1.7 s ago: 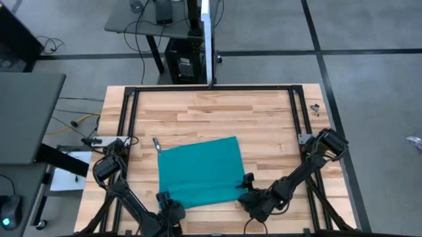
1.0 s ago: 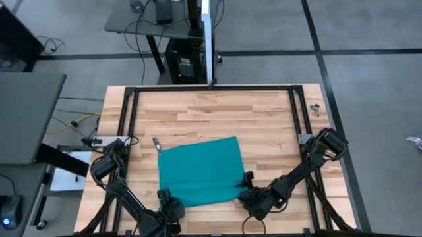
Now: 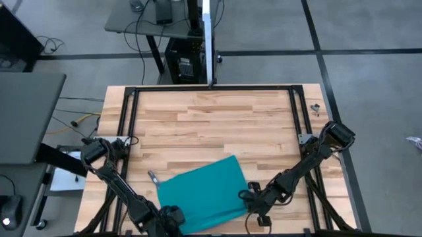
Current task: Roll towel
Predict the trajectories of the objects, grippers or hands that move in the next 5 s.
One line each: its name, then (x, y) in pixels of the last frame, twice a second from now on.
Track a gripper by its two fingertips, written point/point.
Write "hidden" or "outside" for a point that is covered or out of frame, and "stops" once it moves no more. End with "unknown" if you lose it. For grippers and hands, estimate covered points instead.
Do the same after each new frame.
teal towel: (204, 197) (204, 195) (203, 193) (203, 191) (204, 190) (204, 189) (205, 188) (207, 187) (207, 182) stops
robot's left gripper: outside (175, 226)/(175, 226) (173, 213)/(173, 213) (174, 210)/(174, 211) (171, 203)/(173, 206) (183, 208)/(184, 211) (175, 215)/(177, 218) (172, 206)/(173, 209) (173, 195)/(173, 199) (180, 192)/(180, 198) (182, 206)/(182, 213)
robot's right gripper: (249, 212)/(249, 212) (243, 198)/(243, 198) (239, 186)/(239, 186) (239, 183)/(239, 182) (236, 176)/(237, 171) (239, 184)/(238, 176) (239, 191)/(239, 184) (242, 199)/(242, 192) (242, 206)/(241, 198) (242, 204)/(240, 193) (241, 204)/(239, 192)

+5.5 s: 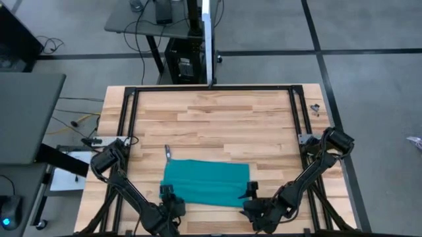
teal towel: (206, 183) (206, 182) (206, 182) (207, 187) (208, 193) (209, 193) (210, 190) (211, 189) stops
robot's left gripper: (176, 198)/(176, 204) (176, 193)/(177, 199) (177, 193)/(177, 199) (176, 199)/(177, 200) (175, 220)/(175, 220) (173, 205)/(173, 205) (173, 197)/(173, 197) (176, 192)/(176, 192) (177, 188)/(177, 190) (177, 183)/(177, 186) (178, 187)/(178, 190)
robot's right gripper: (239, 212)/(238, 199) (239, 208)/(237, 196) (236, 202)/(235, 191) (238, 202)/(238, 199) (244, 214)/(244, 213) (244, 210)/(244, 210) (244, 201)/(244, 201) (244, 194)/(244, 194) (244, 192)/(245, 190) (247, 186)/(250, 180) (248, 185)/(250, 179)

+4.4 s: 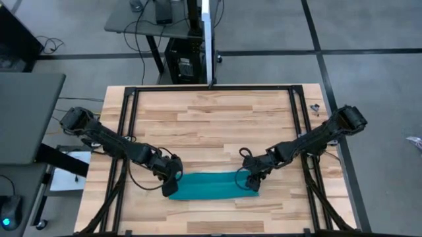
robot's left gripper: (176, 183)/(177, 186) (177, 184)/(177, 187) (178, 184)/(178, 188) (176, 182)/(177, 189) (177, 190)/(178, 196) (178, 192)/(178, 193) (175, 187)/(176, 189) (174, 180)/(175, 184) (190, 181)/(190, 184) (219, 175)/(220, 178) (230, 175)/(231, 178)

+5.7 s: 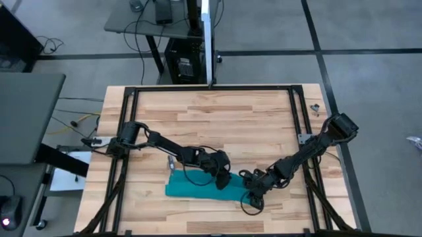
robot's left gripper: (230, 174)/(231, 177) (230, 171)/(231, 174) (230, 174)/(231, 177) (229, 173)/(230, 176) (198, 185)/(198, 189) (180, 197)/(180, 202) (174, 193)/(175, 197) (180, 196)/(180, 200) (185, 189)/(185, 196) (177, 197)/(176, 206) (179, 196)/(179, 204)
robot's right gripper: (248, 198)/(248, 196) (249, 203)/(249, 202) (250, 199)/(251, 196) (249, 193)/(251, 185) (249, 205)/(249, 198) (251, 203)/(251, 196) (253, 200)/(253, 194) (255, 201)/(255, 195) (246, 197)/(245, 189) (249, 219)/(246, 205) (246, 204)/(248, 193)

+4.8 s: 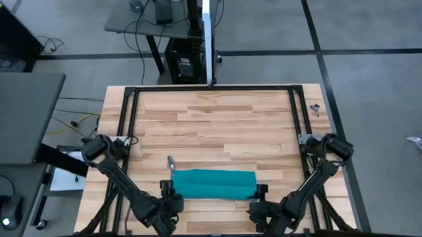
teal towel: (213, 184) (213, 184) (213, 184) (213, 183) (213, 182) (213, 186) (213, 197) (214, 195) stops
robot's left gripper: (178, 196)/(178, 204) (179, 196)/(180, 204) (179, 191)/(180, 199) (181, 192)/(182, 200) (181, 189)/(182, 197) (180, 198)/(180, 199) (176, 209)/(177, 209) (173, 198)/(174, 199) (175, 195)/(175, 196) (174, 192)/(174, 196) (172, 184)/(173, 189)
robot's right gripper: (246, 210)/(247, 198) (246, 200)/(248, 189) (245, 197)/(246, 186) (244, 195)/(245, 185) (245, 193)/(245, 182) (248, 197)/(248, 196) (252, 210)/(252, 209) (251, 199)/(251, 198) (251, 195)/(251, 195) (250, 193)/(251, 188) (254, 184)/(255, 179)

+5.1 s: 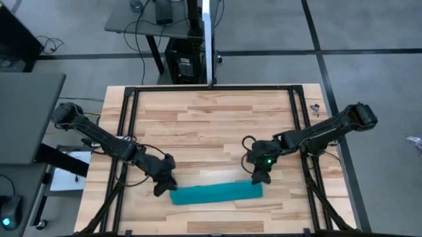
teal towel: (216, 193) (216, 193) (212, 180) (210, 165) (210, 154) stops
robot's left gripper: (176, 186)/(176, 190) (179, 203)/(180, 207) (175, 183)/(176, 188) (175, 165)/(176, 169) (176, 158)/(178, 162) (173, 156)/(175, 160) (167, 143)/(167, 143) (165, 141)/(164, 142) (164, 141)/(164, 142) (166, 137)/(166, 138) (168, 143)/(168, 144)
robot's right gripper: (252, 185)/(252, 180) (253, 203)/(252, 199) (248, 188)/(248, 184) (243, 171)/(244, 168) (242, 159)/(243, 157) (245, 159)/(245, 157) (249, 128)/(249, 127) (263, 134)/(262, 133) (265, 137)/(264, 136) stops

